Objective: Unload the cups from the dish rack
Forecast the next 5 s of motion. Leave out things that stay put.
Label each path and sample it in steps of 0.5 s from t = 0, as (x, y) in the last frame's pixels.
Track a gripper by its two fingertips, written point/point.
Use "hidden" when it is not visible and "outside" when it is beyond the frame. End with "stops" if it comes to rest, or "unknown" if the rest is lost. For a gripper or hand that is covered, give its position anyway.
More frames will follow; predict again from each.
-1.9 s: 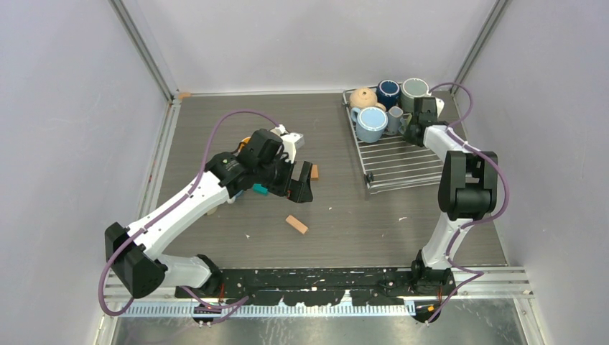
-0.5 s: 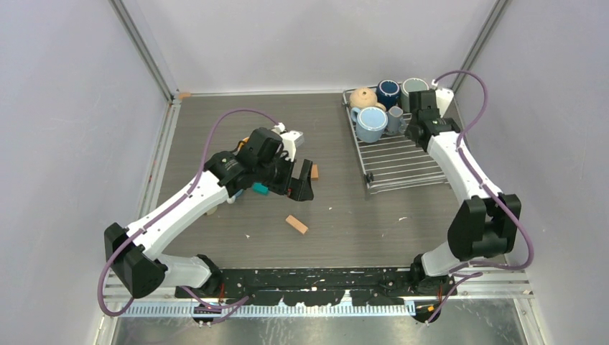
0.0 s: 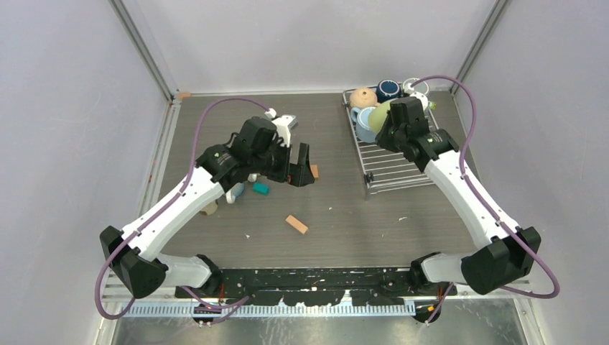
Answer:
light green mug: (383, 116) (357, 131) (339, 124) (331, 122) (326, 120) (325, 123) (318, 132) (306, 145) (298, 158) stops
robot's left gripper: (287, 172)/(313, 178) (287, 147)/(309, 141) (306, 131)/(316, 116) (316, 124)/(319, 107) (320, 119)/(321, 109) (322, 115)/(323, 114) (322, 126)/(323, 124) (311, 141)/(313, 141) (305, 159)/(307, 160) stops
robot's right gripper: (378, 138)/(383, 139) (352, 152)/(356, 154) (331, 144)/(333, 146) (321, 141)/(322, 144) (315, 141)/(316, 144) (313, 138)/(316, 145) (330, 148)/(345, 159) (347, 154)/(368, 164) (356, 152)/(380, 162) (361, 151)/(385, 162) (362, 152)/(386, 162)

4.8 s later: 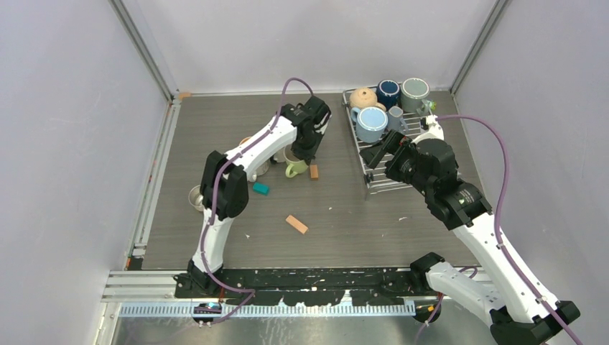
robot's left gripper: (307, 162)/(308, 163) (308, 164)/(310, 165) (308, 162)/(310, 163) (307, 163)/(309, 164) (305, 162)/(311, 165) (302, 148)/(323, 156) (296, 154)/(322, 162) (302, 172)/(327, 182) (302, 176)/(326, 188) stops
robot's right gripper: (362, 151)/(386, 162) (363, 152)/(386, 162) (363, 154)/(387, 164) (362, 155)/(386, 165) (362, 154)/(387, 164) (360, 152)/(385, 162) (358, 143)/(385, 154) (389, 118)/(413, 132) (390, 99)/(413, 109) (389, 110)/(408, 115) (388, 115)/(408, 120)

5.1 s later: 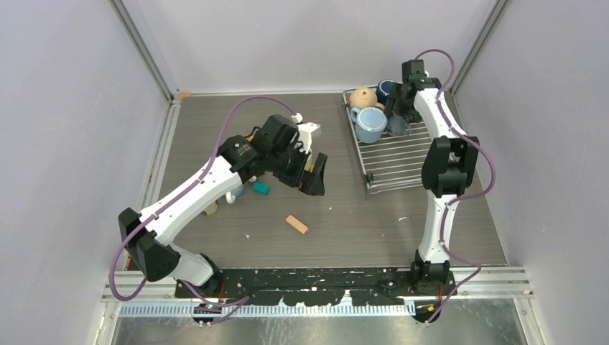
small grey-blue mug: (399, 124) (399, 124) (400, 125) (400, 126) (402, 127) (402, 128) (404, 128) (416, 126) (420, 115) (381, 123) (335, 127)
robot's left gripper: (300, 180)/(324, 192) (300, 181)/(324, 193) (300, 182)/(324, 193) (301, 182)/(325, 194) (301, 182)/(325, 194) (302, 183)/(325, 195) (302, 183)/(325, 196) (305, 184)/(329, 195) (311, 177)/(335, 186) (310, 156)/(333, 158) (301, 145)/(317, 138)
robot's right gripper: (389, 116)/(410, 121) (390, 116)/(411, 124) (391, 117)/(410, 124) (396, 117)/(413, 125) (393, 116)/(416, 124) (392, 124)/(413, 128) (394, 122)/(411, 125) (409, 121)/(426, 127) (415, 106)/(433, 115) (379, 113)/(395, 123) (337, 119)/(349, 130)

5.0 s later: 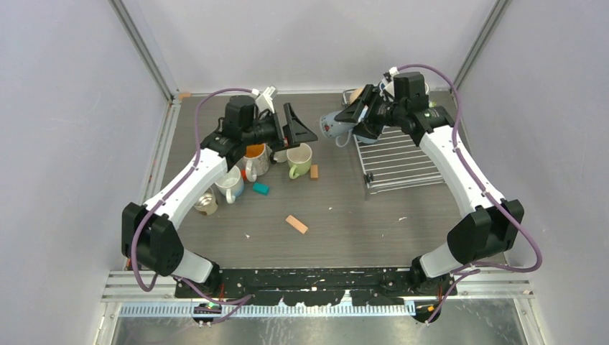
small grey-blue mug: (335, 127) (322, 129) (316, 127) (313, 128) (309, 140) (294, 161) (278, 185) (273, 188) (275, 183) stops
robot's left gripper: (301, 144)/(317, 137) (307, 131)/(313, 123) (311, 126)/(313, 120) (312, 123)/(312, 123) (309, 139)/(310, 138) (293, 159)/(294, 158) (286, 183)/(288, 183) (282, 186)/(285, 187) (284, 182)/(286, 182) stops
robot's right gripper: (336, 119)/(348, 130) (320, 122)/(328, 134) (315, 116)/(320, 130) (313, 116)/(316, 130) (316, 124)/(328, 143) (333, 135)/(353, 149) (340, 139)/(363, 151) (345, 138)/(368, 149) stops

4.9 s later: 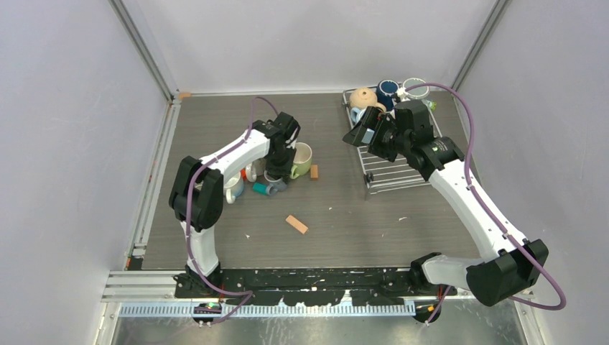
large light blue mug: (370, 124) (370, 124) (370, 124) (370, 124) (370, 124) (370, 124) (376, 124) (383, 125) (392, 123) stops
robot's left gripper: (281, 181)/(286, 181) (281, 178)/(289, 179) (280, 172)/(292, 173) (277, 170)/(302, 174) (278, 173)/(303, 178) stops
robot's right gripper: (345, 138)/(368, 149) (346, 139)/(370, 150) (349, 138)/(375, 149) (339, 116)/(365, 124) (329, 103)/(353, 110) (329, 112)/(354, 118) (340, 129)/(364, 134) (367, 128)/(392, 137) (388, 127)/(412, 139) (409, 130)/(432, 146) (382, 105)/(399, 126)

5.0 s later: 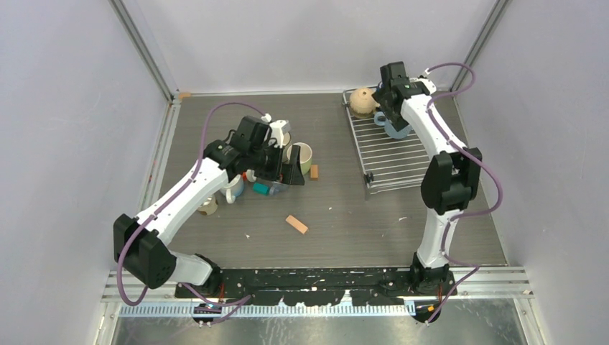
large light blue mug: (396, 122) (398, 123) (399, 124) (403, 126) hidden hidden hidden hidden hidden (411, 127) (412, 123)
robot's right gripper: (382, 103)/(398, 125) (380, 107)/(386, 131) (379, 114)/(383, 137) (387, 126)/(393, 147) (395, 132)/(406, 147) (398, 134)/(410, 144) (402, 131)/(414, 140) (406, 131)/(410, 134) (406, 136)/(410, 139) (409, 135)/(413, 138) (409, 129)/(414, 132)

